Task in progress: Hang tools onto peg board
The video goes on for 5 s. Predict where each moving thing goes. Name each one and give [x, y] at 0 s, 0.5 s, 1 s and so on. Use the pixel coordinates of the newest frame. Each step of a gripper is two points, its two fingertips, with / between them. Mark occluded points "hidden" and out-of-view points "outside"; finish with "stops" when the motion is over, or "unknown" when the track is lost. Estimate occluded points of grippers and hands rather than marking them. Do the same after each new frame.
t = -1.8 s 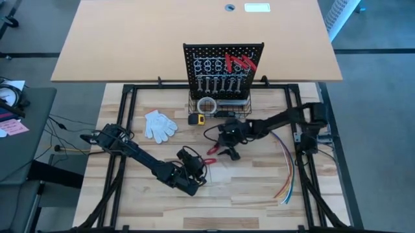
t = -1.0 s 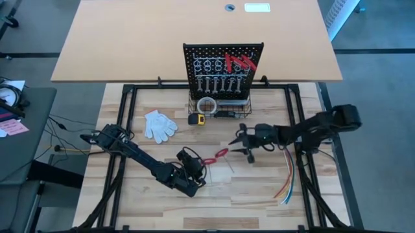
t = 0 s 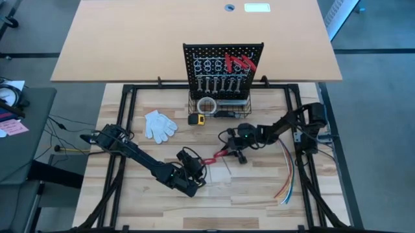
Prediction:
red T-handle hex key: [223, 159] [224, 148] [228, 111] [225, 65] [216, 56] [218, 57] [217, 60] [217, 63] stops
robot's right gripper: [225, 156]/[223, 151] [226, 144]/[225, 140] [237, 108]/[240, 105] [233, 59]/[235, 57] [223, 55]/[224, 53] [231, 51]/[233, 49] [228, 55]/[229, 52] [224, 62]/[226, 55] [227, 75]/[230, 67] [236, 162]/[235, 155] [234, 165]/[235, 159]

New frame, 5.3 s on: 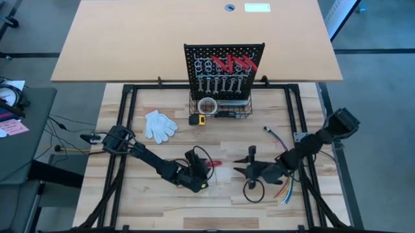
red T-handle hex key: [214, 169] [215, 169] [216, 170] [214, 168] [210, 154] [208, 134] [205, 114] [205, 110] [206, 109] hidden hidden
robot's left gripper: [207, 160]/[210, 169] [210, 159]/[212, 168] [212, 165]/[213, 172] [211, 166]/[211, 169] [207, 137]/[209, 139] [200, 86]/[200, 86] [197, 89]/[197, 89] [202, 130]/[202, 130] [210, 119]/[210, 122] [212, 114]/[211, 120] [212, 111]/[212, 116]
robot's right gripper: [233, 168]/[233, 162] [224, 169]/[223, 160] [220, 171]/[220, 162] [226, 169]/[225, 162] [231, 166]/[232, 159] [232, 166]/[232, 160] [232, 166]/[233, 160] [239, 161]/[240, 154] stops

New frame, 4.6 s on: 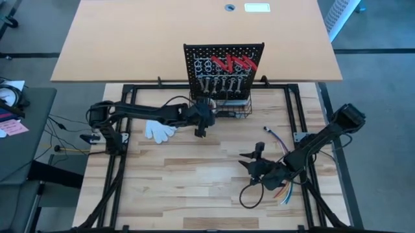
red T-handle hex key: hidden hidden hidden hidden hidden [217, 115] [218, 114] [219, 112] [218, 118] [207, 156] [201, 168]
robot's left gripper: [212, 113]/[212, 118] [212, 111]/[212, 116] [211, 114]/[211, 114] [213, 108]/[213, 108] [213, 109]/[213, 109] [215, 124]/[215, 126] [216, 106]/[218, 114] [223, 112]/[223, 116] [226, 115]/[226, 116] [210, 170]/[210, 170] [209, 172]/[209, 174]

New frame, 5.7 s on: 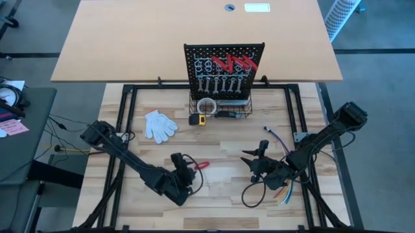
red T-handle hex key: [203, 171] [204, 171] [203, 171] [203, 172] hidden [280, 154] [279, 155] [279, 157] [229, 168] [230, 170] [231, 167]
robot's left gripper: [194, 162]/[196, 171] [196, 161]/[198, 170] [197, 163]/[198, 170] [199, 163]/[200, 165] [198, 148]/[198, 149] [202, 162]/[202, 162] [202, 167]/[202, 167] [202, 168]/[202, 168] [203, 168]/[203, 168] [210, 171]/[210, 171] [222, 165]/[224, 173]
robot's right gripper: [241, 157]/[242, 151] [241, 156]/[242, 150] [240, 157]/[241, 150] [240, 159]/[241, 153] [241, 161]/[242, 155] [269, 158]/[271, 152] [269, 156]/[269, 148] [269, 159]/[269, 158] [223, 166]/[223, 166] [229, 169]/[229, 169] [230, 168]/[230, 168]

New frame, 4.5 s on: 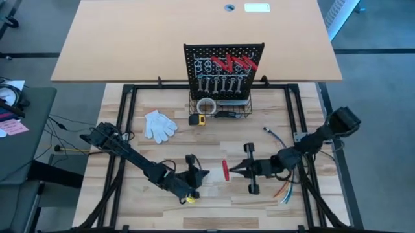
red T-handle hex key: [230, 170] [231, 167] [232, 164] [231, 161] [230, 162] [226, 162] [222, 155] [217, 130] [211, 93] [206, 56] [209, 58]
robot's left gripper: [210, 171]/[210, 171] [222, 165]/[224, 173] [226, 159]/[228, 171] [229, 155]/[230, 167] [231, 159]/[230, 165] [231, 161]/[231, 165] [226, 156]/[227, 160] [207, 112]/[210, 115] [193, 53]/[195, 56] [200, 45]/[200, 48] [203, 47]/[203, 50]
robot's right gripper: [229, 169]/[229, 169] [230, 168]/[230, 168] [231, 165]/[231, 165] [229, 163]/[229, 163] [228, 164]/[228, 164] [227, 167]/[227, 167] [231, 160]/[234, 153] [242, 156]/[248, 147] stops

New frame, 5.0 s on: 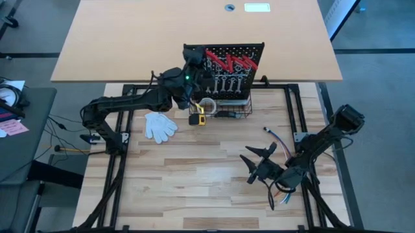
red T-handle hex key: [209, 58] [210, 60] [208, 60] [207, 58] [205, 56] [204, 55] [204, 53] [203, 52] [209, 58] [213, 61] [212, 64]
robot's left gripper: [203, 47]/[203, 50] [202, 47]/[202, 50] [201, 48]/[202, 51] [197, 40]/[198, 43] [199, 43]/[199, 46] [200, 47]/[201, 52] [200, 46]/[200, 50] [197, 41]/[198, 44] [201, 47]/[202, 50] [208, 51]/[208, 54] [206, 51]/[206, 57]

